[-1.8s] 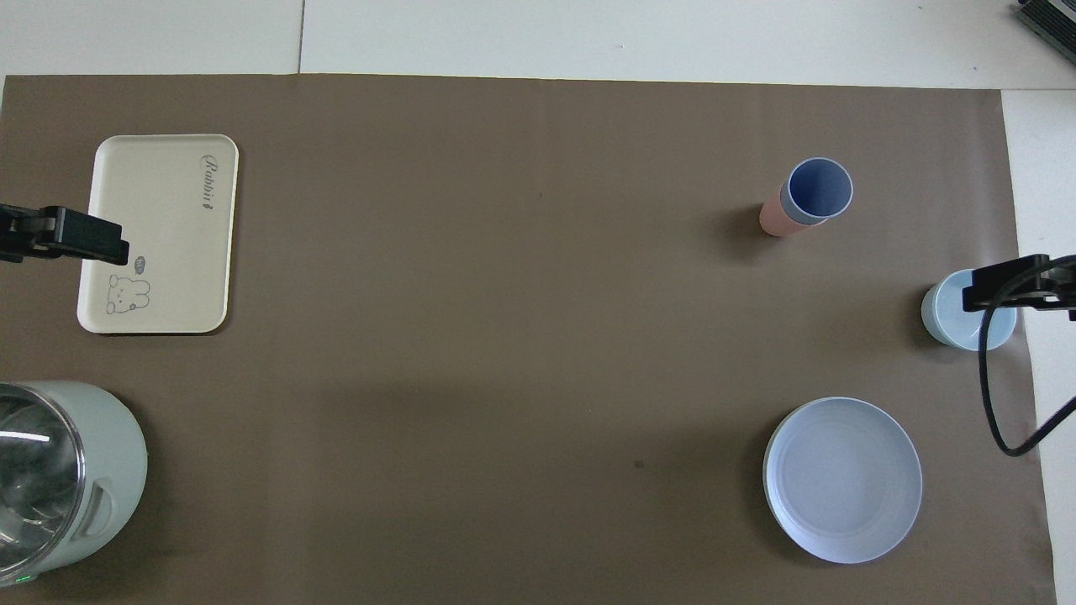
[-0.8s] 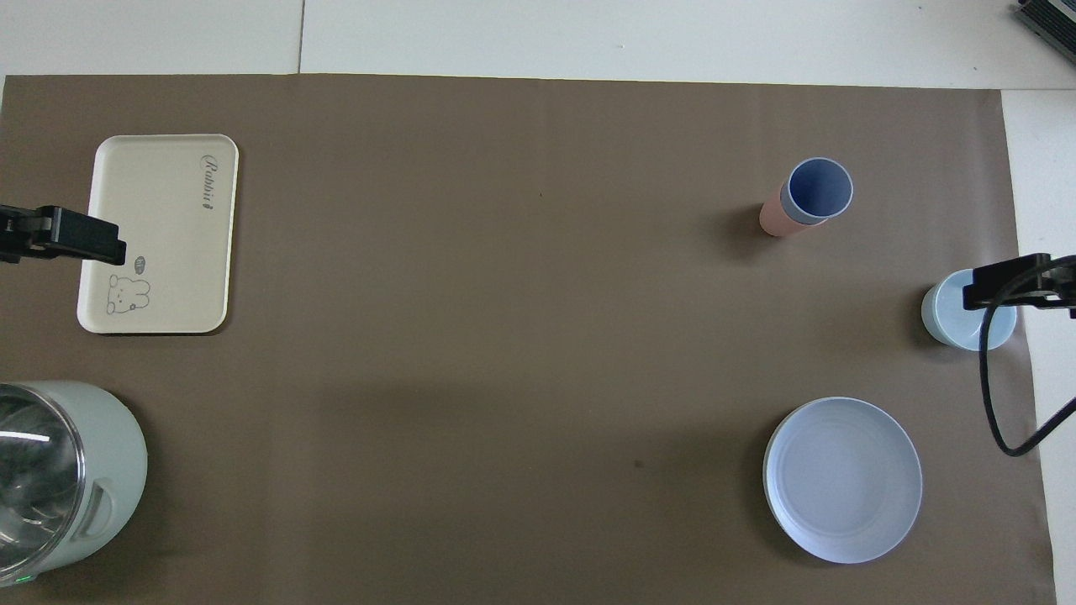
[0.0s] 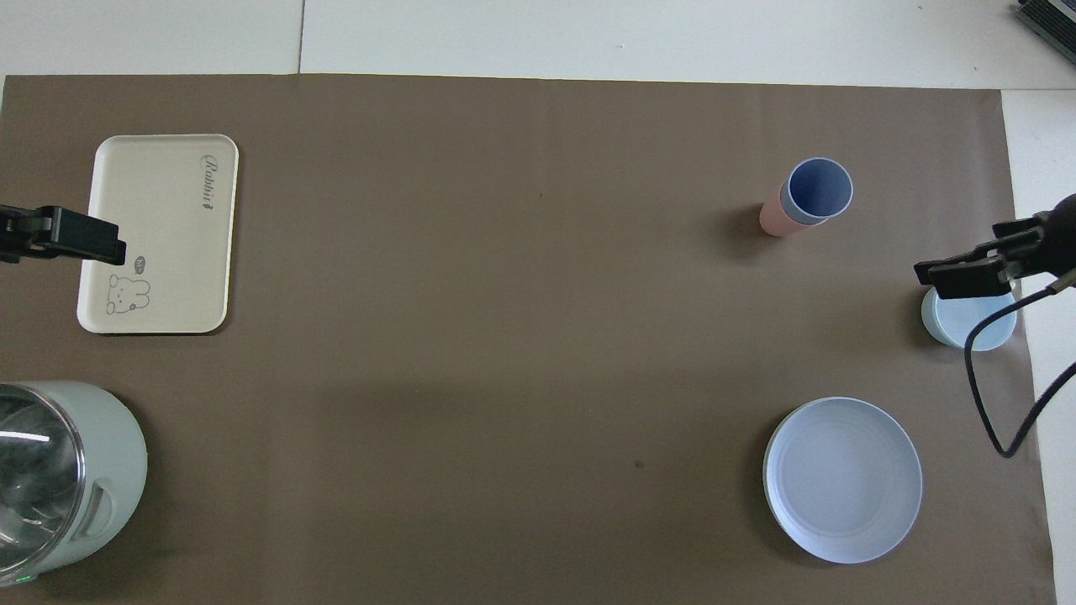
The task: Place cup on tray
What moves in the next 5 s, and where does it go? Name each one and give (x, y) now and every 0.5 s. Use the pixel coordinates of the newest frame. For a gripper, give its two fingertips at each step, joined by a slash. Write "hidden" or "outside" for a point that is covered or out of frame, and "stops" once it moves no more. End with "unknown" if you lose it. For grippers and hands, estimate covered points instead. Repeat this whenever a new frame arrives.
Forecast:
robot's left gripper: (113, 252)/(13, 251) (114, 254)/(15, 253) (124, 264)/(24, 262) (119, 263)/(19, 262) (120, 262)/(20, 261) (121, 261)/(22, 260) (125, 256)/(28, 256) (129, 278)/(33, 278) (130, 287)/(35, 286) (136, 285)/(43, 284) (141, 284)/(48, 283)
robot's right gripper: (979, 219)/(916, 266) (929, 193)/(881, 249) (872, 185)/(841, 243) (874, 187)/(843, 241) (831, 189)/(807, 238) (824, 186)/(799, 235) (817, 187)/(793, 235) (810, 186)/(785, 234) (808, 184)/(783, 231) (804, 186)/(779, 233) (793, 184)/(771, 224)

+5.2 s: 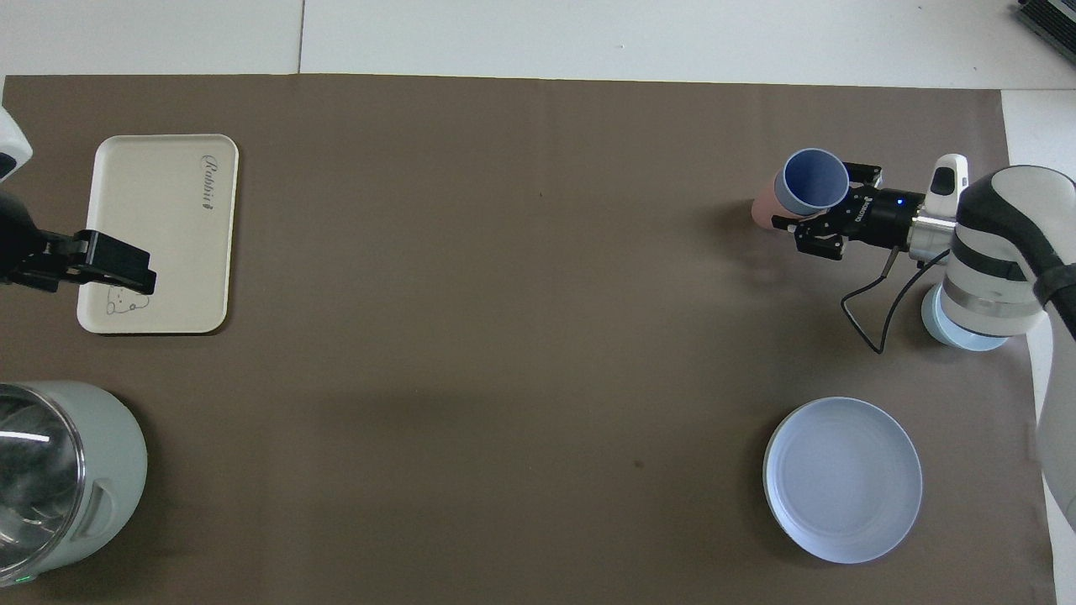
blue ribbed cup: (804, 187) (827, 144) (783, 127) (724, 130) (646, 162) (600, 187) (588, 197) (588, 199) (591, 198) (592, 197) (544, 165)
pink cup: (788, 197) (811, 158) (773, 147) (720, 149) (645, 176) (601, 198) (590, 208) stops
robot's left gripper: (146, 281)/(54, 280) (245, 236)/(169, 245) (287, 146)/(221, 169) (314, 75)/(261, 114) (444, 55)/(397, 100) (540, 103)/(490, 143) (565, 162)/(520, 189) (571, 178)/(539, 196) (555, 189)/(550, 191) (554, 189)/(550, 191) (539, 174)/(536, 176)
robot's right gripper: (797, 177)/(774, 216) (825, 138)/(793, 175) (799, 127)/(758, 160) (738, 146)/(687, 175) (672, 177)/(617, 205) (629, 208)/(572, 237) stops

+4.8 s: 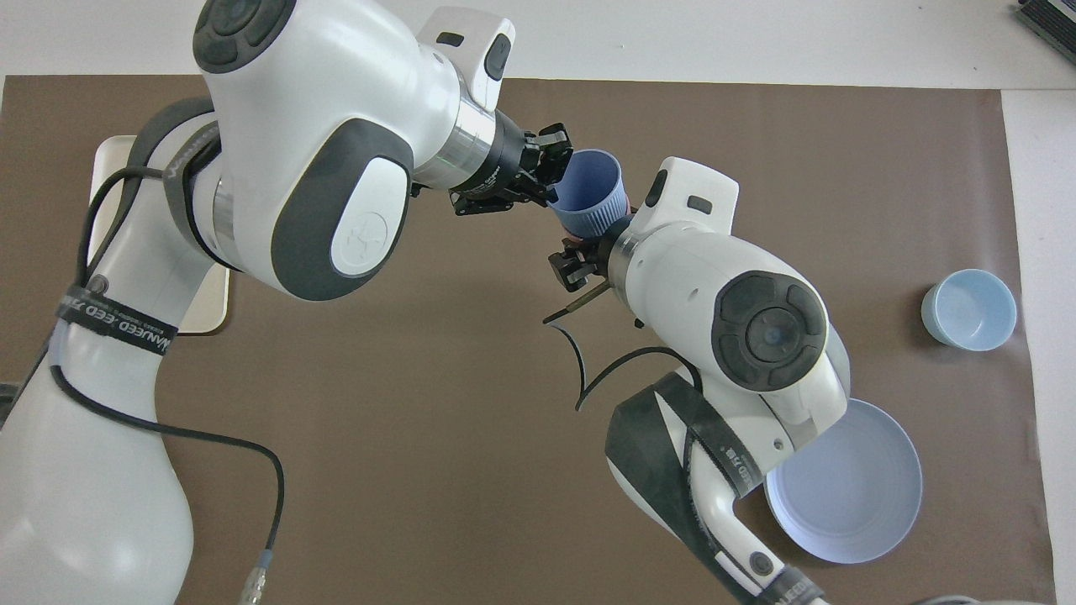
blue ribbed cup: (590, 197) (483, 123) (302, 96) (121, 126) (97, 172) (113, 193) (126, 210) stops
pink cup: (592, 208) (593, 214) (594, 217) (592, 212) (620, 184) (679, 154) (736, 130) (783, 137) (827, 156) (829, 161) (820, 172)
robot's left gripper: (551, 189)/(548, 191) (470, 122)/(466, 124) (236, 64)/(232, 66) (36, 112)/(33, 114) (45, 168)/(41, 169) (78, 194)/(76, 195) (78, 207)/(75, 208) (87, 205)/(67, 210) (82, 191)/(35, 196) (112, 203)/(53, 208) (119, 252)/(29, 260)
robot's right gripper: (629, 213)/(572, 241) (629, 213)/(572, 241) (629, 213)/(572, 241) (629, 211)/(572, 239) (658, 172)/(601, 206) (706, 130)/(654, 169) (756, 118)/(710, 158) (818, 126)/(783, 168) (835, 141)/(805, 181) (837, 144)/(810, 185) (822, 155)/(800, 194)

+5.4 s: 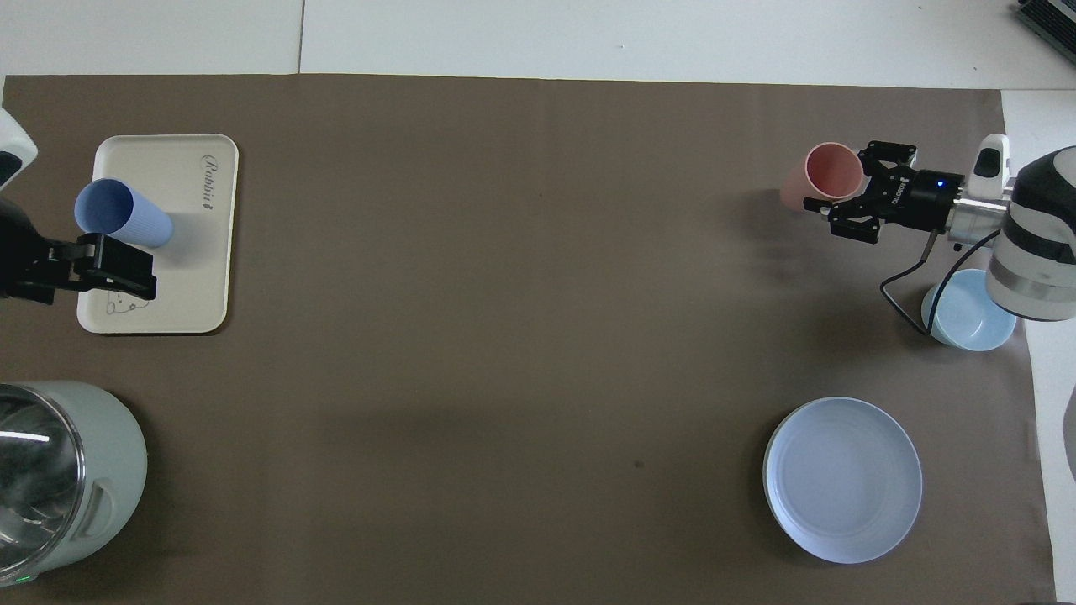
robot's left gripper: (146, 291)/(45, 297) (115, 298)/(10, 306) (106, 296)/(2, 305) (97, 278)/outside (129, 275)/(35, 282) (135, 256)/(42, 262) (152, 257)/(58, 261) (150, 257)/(57, 261) (144, 260)/(51, 262) (135, 263)/(42, 265) (134, 263)/(41, 264)
robot's right gripper: (827, 157)/(805, 199) (825, 158)/(803, 200) (822, 173)/(801, 215) (823, 176)/(802, 217) (829, 170)/(803, 218) (834, 155)/(807, 205) (892, 121)/(860, 175) (930, 111)/(885, 154) (980, 130)/(906, 155) (1026, 212)/(940, 213) outside/(986, 279)

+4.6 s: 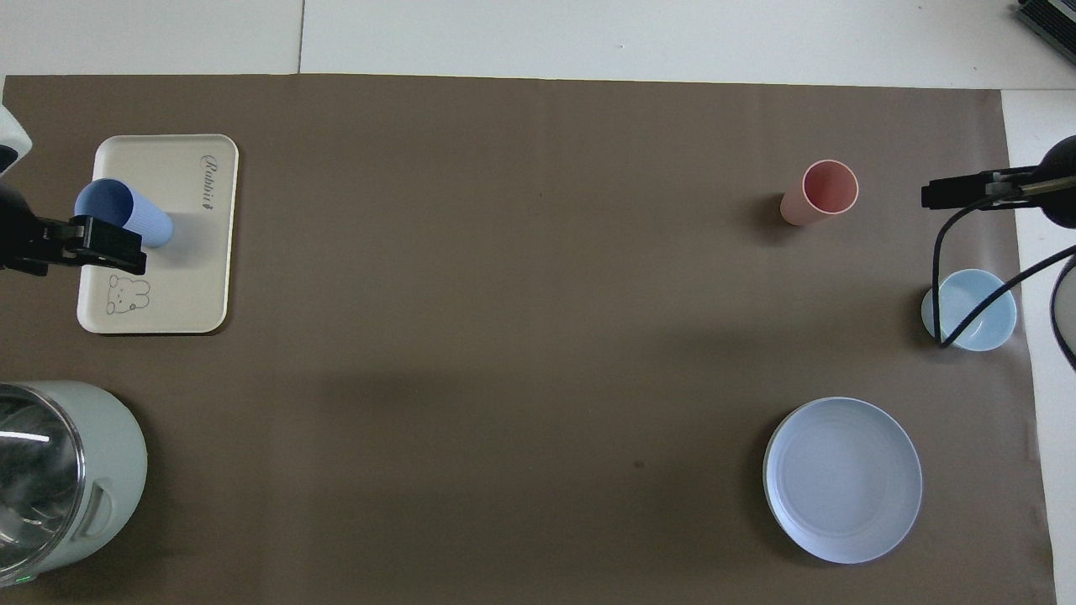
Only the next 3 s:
robot's right gripper: (1032, 221)/(946, 222) outside/(990, 295) (1072, 320)/(977, 317) (1060, 304)/(968, 299) (1051, 301)/(959, 295) stops

